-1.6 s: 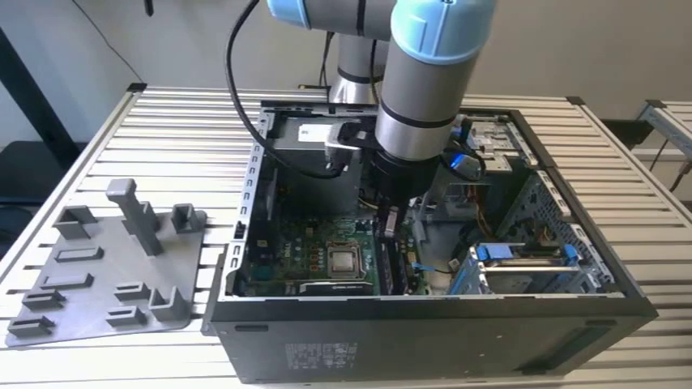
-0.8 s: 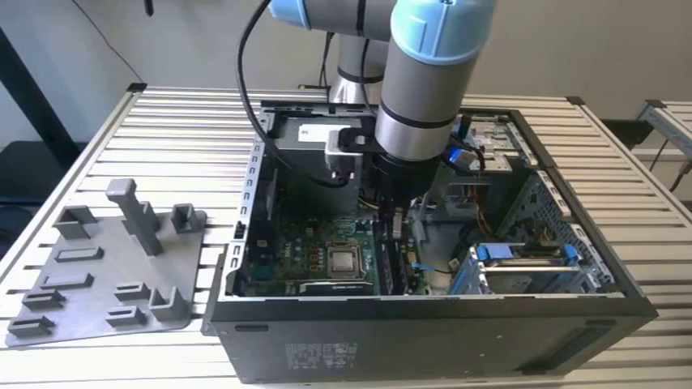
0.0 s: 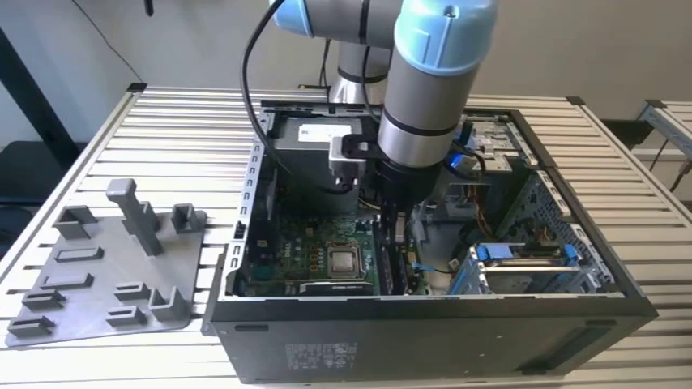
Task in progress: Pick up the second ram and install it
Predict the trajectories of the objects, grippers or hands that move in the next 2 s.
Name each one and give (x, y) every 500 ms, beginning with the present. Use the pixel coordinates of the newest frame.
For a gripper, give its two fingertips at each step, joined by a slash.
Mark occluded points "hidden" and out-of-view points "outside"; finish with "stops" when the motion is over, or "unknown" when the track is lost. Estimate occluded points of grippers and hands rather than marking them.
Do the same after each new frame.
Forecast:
gripper: (386, 244)/(386, 244) (386, 248)/(386, 248) (385, 248)/(385, 249) (388, 239)/(388, 240) (390, 230)/(390, 230)

